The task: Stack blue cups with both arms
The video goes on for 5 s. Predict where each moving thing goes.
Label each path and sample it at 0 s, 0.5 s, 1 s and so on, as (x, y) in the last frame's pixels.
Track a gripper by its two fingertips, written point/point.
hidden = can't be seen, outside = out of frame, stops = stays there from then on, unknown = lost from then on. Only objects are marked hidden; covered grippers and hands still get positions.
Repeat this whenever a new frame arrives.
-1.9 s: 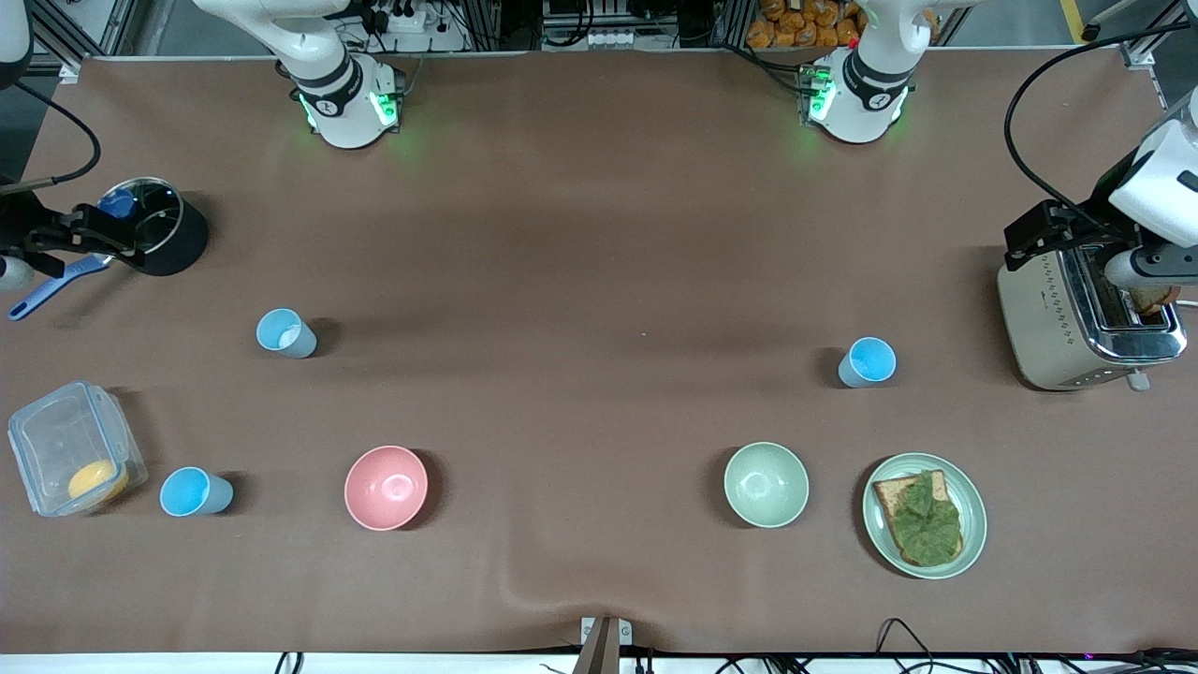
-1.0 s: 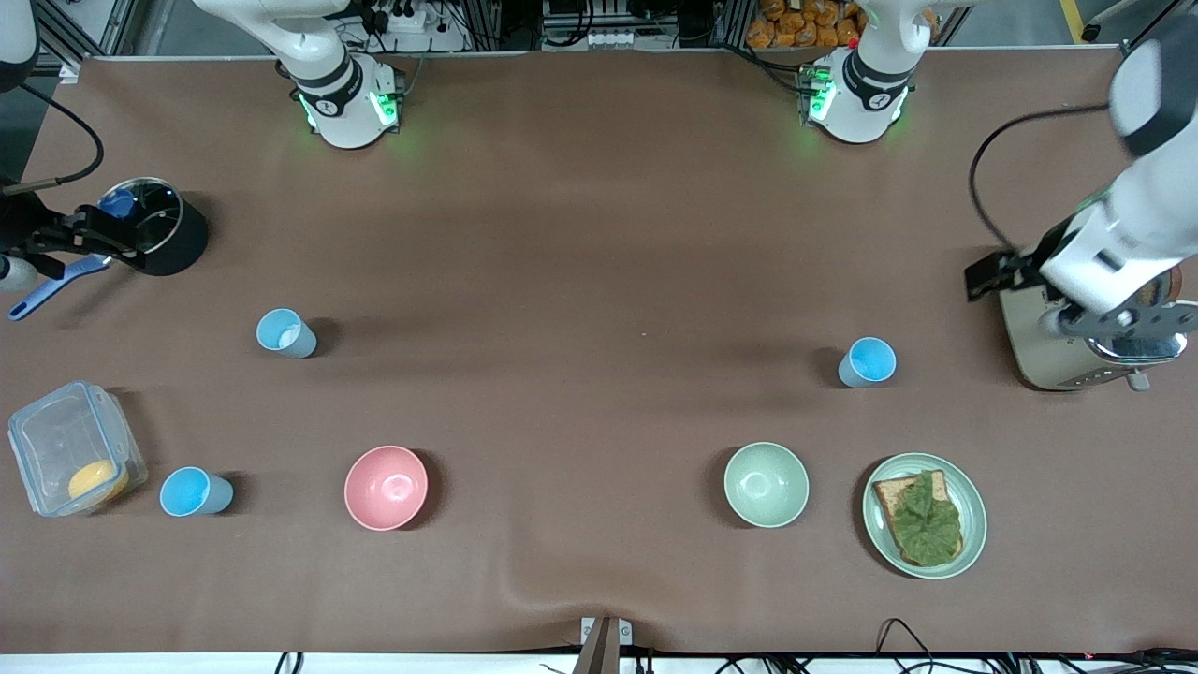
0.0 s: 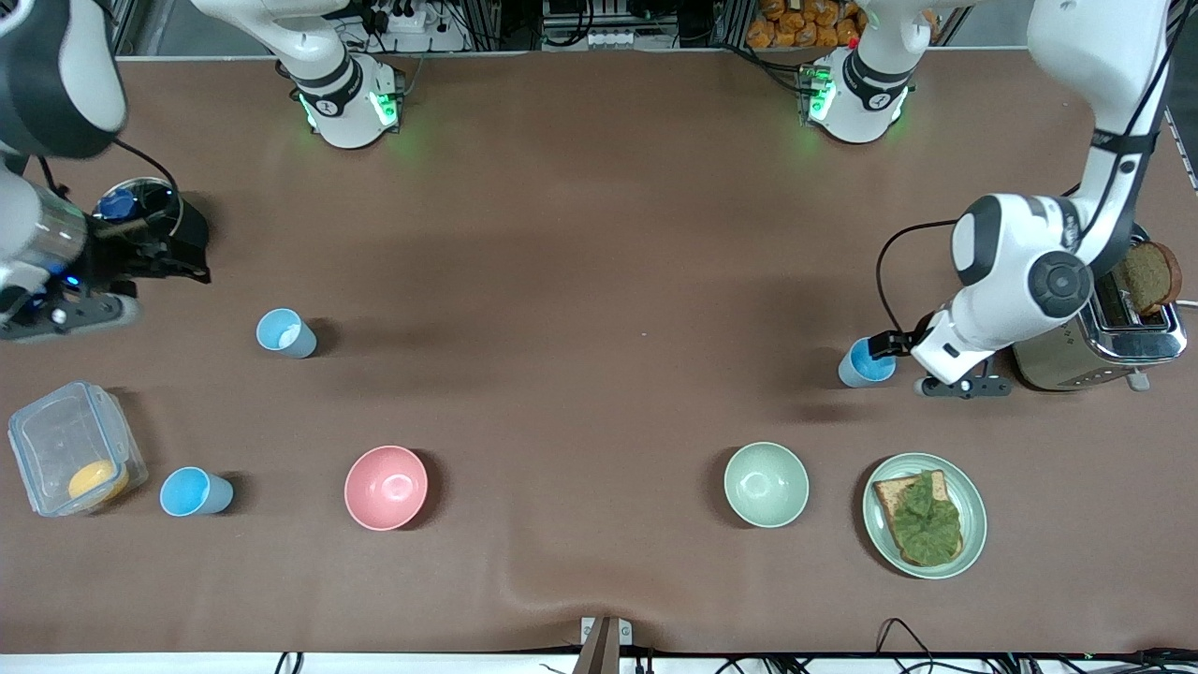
light blue cup: (286, 333) (286, 333) (287, 333) (290, 335) (295, 336) (344, 331) (391, 326) (435, 326) (478, 326) (515, 326) (518, 327)
bright blue cup: (867, 361) (866, 362) (864, 366) (840, 350) (765, 328) (706, 312) (653, 299) (632, 296) (611, 293) (586, 292) (543, 303)
robot's left gripper: (876, 356)/(927, 356) (875, 359)/(901, 359) (889, 370)/(890, 370) (873, 350)/(874, 350) (783, 321)/(784, 321) (713, 296)/(715, 296) (677, 291)/(678, 290) (628, 278)/(629, 277) (615, 276)/(616, 275) (613, 278)/(614, 277) (564, 287)/(565, 286)
robot's right gripper: (137, 290)/(205, 276) (199, 323)/(258, 310) (247, 333)/(299, 321) (276, 331)/(324, 319) (299, 324)/(315, 320) (321, 321)/(322, 321) (417, 308)/(418, 308) (524, 315)/(525, 315) (532, 324)/(546, 325) (474, 329)/(526, 334) (334, 341)/(392, 345)

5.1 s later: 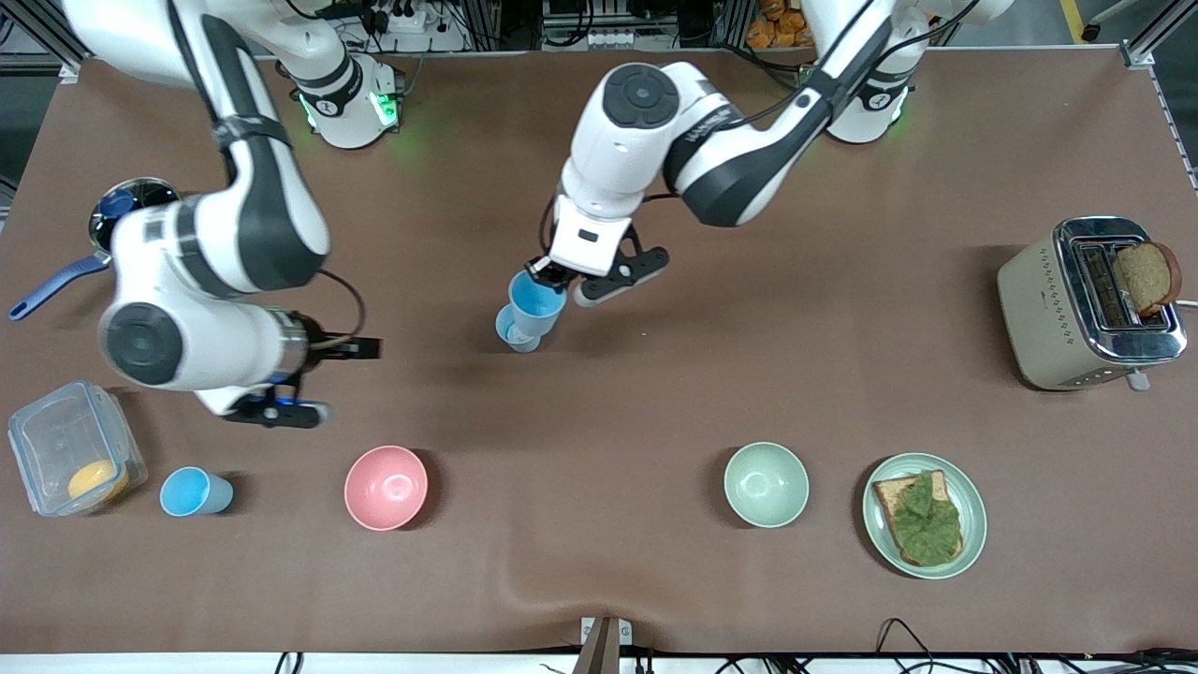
bright blue cup: (535, 305) (529, 312) (522, 319) stops
robot's left gripper: (554, 288)/(556, 287) (533, 296)/(534, 296) (537, 304)/(538, 303) (535, 301)/(536, 301) (527, 291)/(528, 291) (520, 321)/(554, 308) (677, 354)/(737, 324) (845, 313)/(916, 294) (937, 282)/(1012, 276) (968, 255)/(1044, 252) (990, 235)/(1070, 236)
robot's right gripper: (311, 341)/(370, 346) (224, 340)/(286, 343) (148, 315)/(211, 318) (70, 258)/(143, 263) stops

